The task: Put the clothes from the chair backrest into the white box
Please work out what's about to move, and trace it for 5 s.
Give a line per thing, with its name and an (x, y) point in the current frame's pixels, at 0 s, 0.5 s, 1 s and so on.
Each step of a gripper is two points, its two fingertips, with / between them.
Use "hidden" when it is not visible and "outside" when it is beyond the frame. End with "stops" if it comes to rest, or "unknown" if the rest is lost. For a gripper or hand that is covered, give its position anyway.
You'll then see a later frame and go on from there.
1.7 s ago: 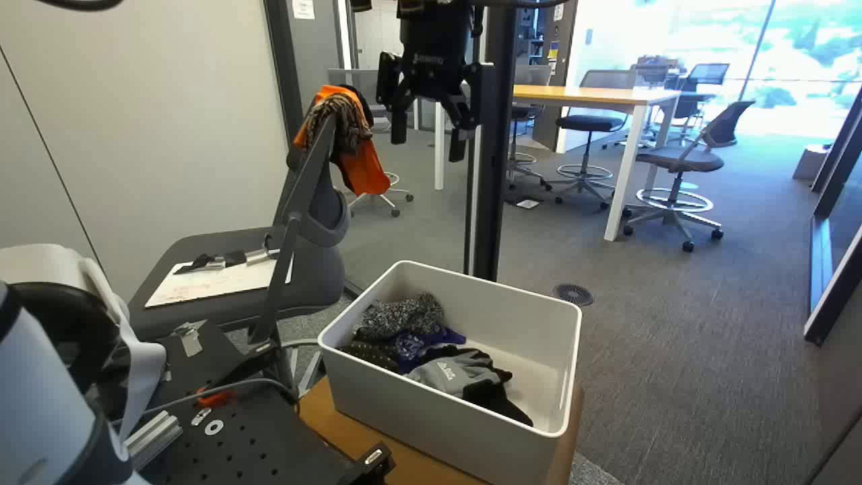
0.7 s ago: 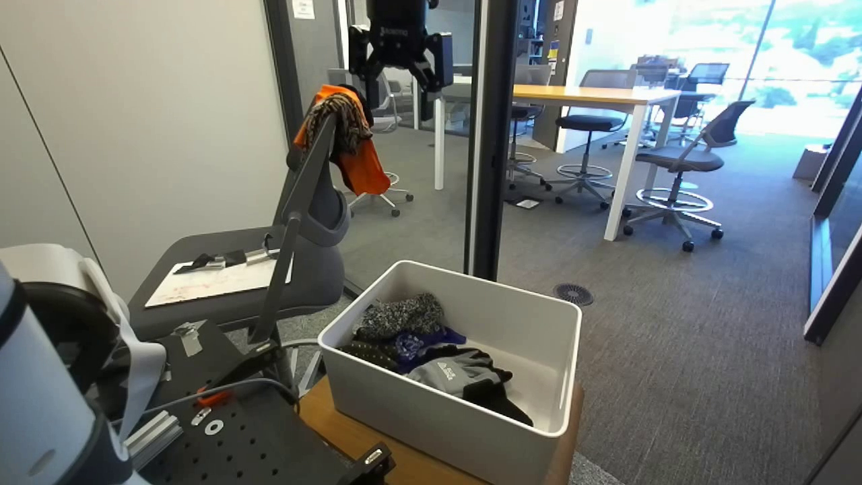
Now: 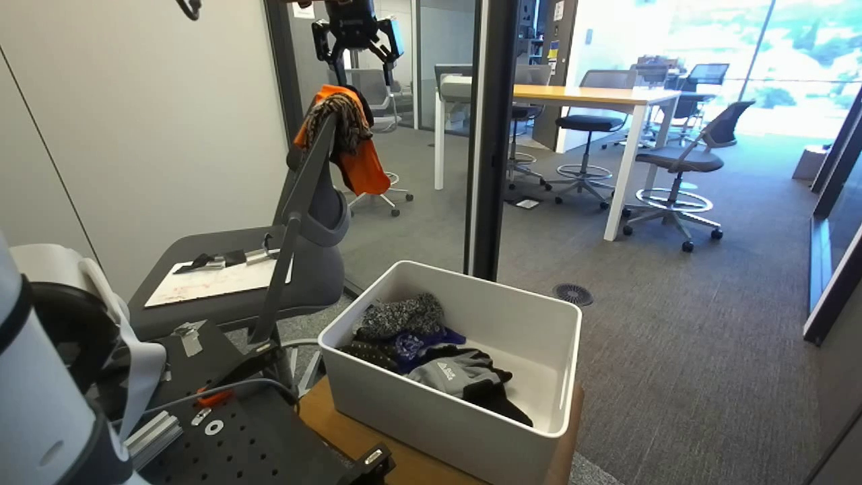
orange cloth: (349, 139) (349, 139) (349, 139) (349, 139) (349, 139) (349, 139) (349, 138) (350, 137) (351, 136) (360, 118) (375, 89)
animal-print garment: (337, 127) (337, 127) (337, 127) (337, 127) (337, 127) (337, 127) (338, 126) (339, 124) (341, 123) (344, 114) (350, 100)
gripper: (388, 84)/(344, 85) (371, 71)/(330, 73) (354, 75)/(313, 73) (350, 98)/(310, 95) (368, 92)/(330, 95) (374, 88)/(336, 95) (375, 93)/(337, 99) (363, 102)/(339, 105) (356, 101)/(341, 102) (359, 88)/(353, 88) (377, 51)/(370, 52)

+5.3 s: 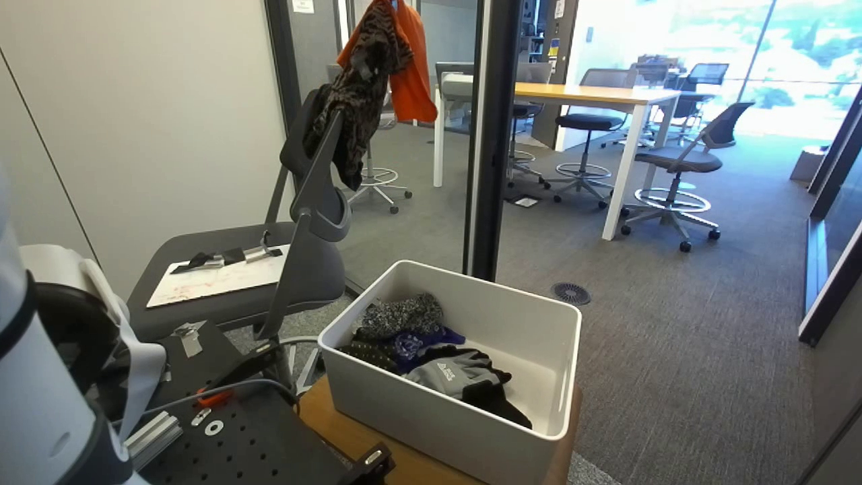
orange cloth: (396, 57) (425, 39) (449, 70) (454, 155) (458, 235) (466, 275) (474, 303) (479, 322) (483, 342) (488, 360) (488, 360)
animal-print garment: (358, 85) (376, 84) (419, 140) (414, 230) (406, 297) (410, 321) (411, 331) (412, 339) (414, 346) (415, 353) (415, 353)
gripper: (394, 13)/(387, 14) outside outside (435, 115)/(432, 112) (443, 203)/(441, 198) (454, 242)/(452, 236) (466, 272)/(465, 265) (466, 284)/(465, 269) (447, 273)/(438, 237) (415, 196)/(387, 167) (346, 119)/(299, 100)

